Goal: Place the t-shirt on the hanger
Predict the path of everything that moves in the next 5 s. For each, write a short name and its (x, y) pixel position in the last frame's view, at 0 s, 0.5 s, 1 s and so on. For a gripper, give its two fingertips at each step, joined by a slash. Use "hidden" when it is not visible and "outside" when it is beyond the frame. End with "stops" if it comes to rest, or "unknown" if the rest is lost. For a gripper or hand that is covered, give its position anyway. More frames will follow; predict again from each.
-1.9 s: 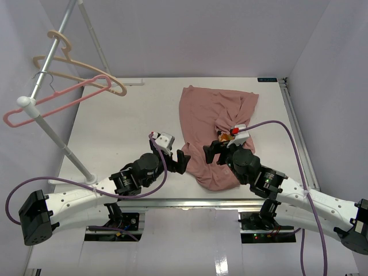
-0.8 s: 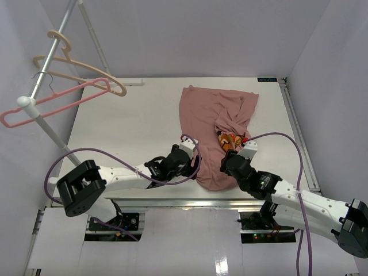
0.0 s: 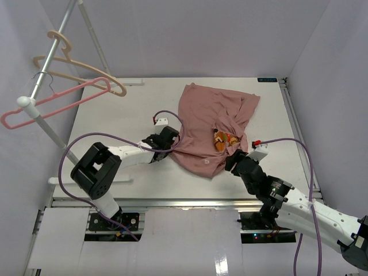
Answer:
robot's left gripper: (163, 147)/(163, 147) (175, 150)/(189, 153) (194, 166)/(204, 173) (200, 165)/(207, 171) (197, 158)/(197, 158) (182, 153)/(182, 153) (180, 154)/(180, 154) stops
robot's right gripper: (227, 157)/(240, 160) (227, 159)/(239, 162) (228, 158)/(240, 161) (230, 157)/(241, 160) (226, 156)/(239, 159) (215, 157)/(227, 159) (207, 151)/(220, 151) (205, 151)/(220, 150) (212, 153)/(228, 153) (222, 151)/(240, 152) (223, 152)/(239, 153)

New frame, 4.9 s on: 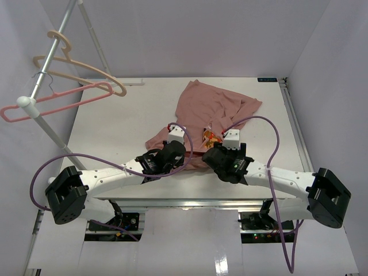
robot's left gripper: (179, 152)/(179, 152) (179, 152)/(179, 152) (180, 152)/(180, 152) (180, 151)/(180, 151) (181, 151)/(181, 151) (180, 150)/(180, 150) (180, 150)/(180, 150) (180, 151)/(180, 151) (179, 152)/(179, 152) (171, 138)/(186, 140) (146, 95)/(164, 92)
robot's right gripper: (223, 152)/(240, 153) (218, 151)/(233, 151) (215, 149)/(231, 148) (206, 156)/(221, 151) (214, 152)/(230, 149) (221, 152)/(236, 151) (224, 157)/(234, 156) (225, 155)/(227, 154) (221, 147)/(222, 146) (223, 156)/(223, 156) (220, 155)/(220, 155)

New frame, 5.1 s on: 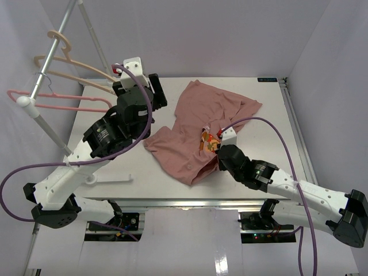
pink hanger: (59, 101) (60, 102) (60, 102) (60, 101) (60, 102) (60, 100) (59, 99) (63, 90) (64, 85) (75, 83) (87, 79)
beige hanger: (78, 72) (78, 72) (78, 72) (78, 72) (78, 72) (78, 72) (79, 72) (82, 71) (77, 72) (78, 71) (81, 61)
robot's left gripper: (138, 90)/(158, 86) (90, 98)/(109, 90) (93, 94)/(112, 85) (87, 84)/(103, 76) (77, 98)/(94, 90) (84, 107)/(99, 99) (84, 107)/(90, 104) (84, 105)/(85, 105) (76, 97)/(77, 97) (91, 94)/(91, 94) (101, 92)/(101, 92)
robot's right gripper: (219, 155)/(220, 155) (218, 156)/(219, 156) (217, 156)/(218, 156) (217, 158)/(218, 158) (217, 159)/(217, 159) (216, 159)/(216, 159) (215, 159)/(215, 159) stops

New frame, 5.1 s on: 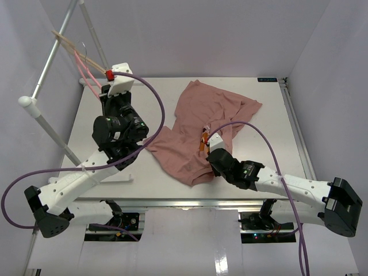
pink hanger: (90, 78) (80, 72) (93, 70) (115, 72) (168, 94) (196, 104) (197, 142) (192, 162) (191, 165) (195, 162) (196, 160)
beige hanger: (82, 58) (76, 67) (81, 65) (75, 70) (76, 67) (78, 66) stops
robot's left gripper: (100, 93)/(101, 93) (91, 90)/(92, 90) (106, 91)/(106, 91) (121, 93)/(121, 93) (166, 117)/(166, 117) (196, 123)/(197, 123) (176, 159)/(176, 159) (169, 172)/(169, 172) (172, 173)/(172, 173) (171, 170)/(171, 170) (173, 169)/(173, 169)
robot's right gripper: (214, 162)/(215, 162) (214, 162)/(215, 162) (215, 162)/(215, 162) (215, 162)/(216, 161) (218, 159)/(218, 159) (220, 156)/(221, 155) (235, 147)/(235, 147) (233, 143)/(233, 143) stops

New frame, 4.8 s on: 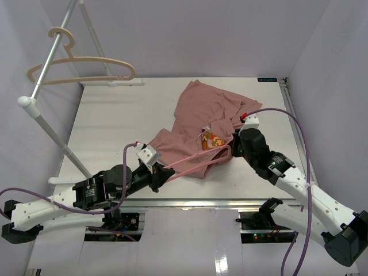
pink t-shirt: (206, 130) (206, 130) (206, 130) (206, 129) (207, 129) (207, 130) (207, 132) (207, 135) (207, 138) (206, 142) (206, 147)
pink hanger: (197, 161) (195, 159) (197, 158) (199, 156) (199, 154) (200, 154) (201, 156) (200, 158) (198, 161) (196, 166) (195, 171)
robot's left gripper: (174, 170)/(174, 170) (171, 168)/(172, 168) (172, 168)/(172, 168) (175, 168)/(175, 168) (175, 164)/(176, 165) (177, 167)/(177, 167) (179, 172)/(180, 172) (179, 172)/(179, 172) (175, 173)/(175, 173) (172, 174)/(172, 174) (169, 180)/(169, 180)
robot's right gripper: (231, 143)/(232, 143) (232, 143)/(232, 143) (232, 145)/(233, 145) (230, 141)/(231, 141) (230, 138)/(230, 138) (221, 135)/(222, 135) (213, 140)/(214, 140) (198, 148)/(198, 148) (191, 146)/(199, 140) (191, 130)/(208, 120) (206, 153)/(214, 132)

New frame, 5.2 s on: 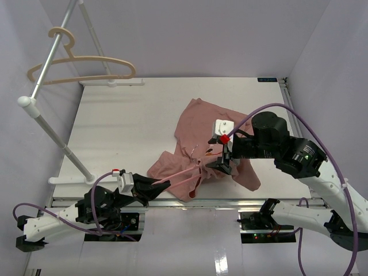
pink t-shirt: (206, 149) (206, 150) (207, 152) (213, 154) stops
pink hanger: (196, 173) (198, 177) (201, 181) (207, 158) (210, 152) (210, 152) (211, 152) (212, 152) (213, 154) (214, 161) (213, 161)
robot's left gripper: (170, 183)/(171, 183) (172, 185)/(172, 186) (173, 187)/(173, 187) (151, 157)/(158, 166) (174, 171)/(184, 174) (188, 178)/(196, 180) (193, 181)/(193, 181) (190, 181)/(190, 181) (175, 161)/(175, 161) (162, 139)/(162, 139) (167, 129)/(167, 129)
robot's right gripper: (205, 164)/(207, 143) (203, 180)/(204, 164) (200, 179)/(200, 177) (210, 158)/(211, 156) (212, 153)/(213, 151) (212, 153)/(213, 152) (213, 154)/(214, 153) (214, 154)/(215, 152) (214, 157)/(216, 155) (217, 162)/(218, 160) (214, 164)/(215, 162)

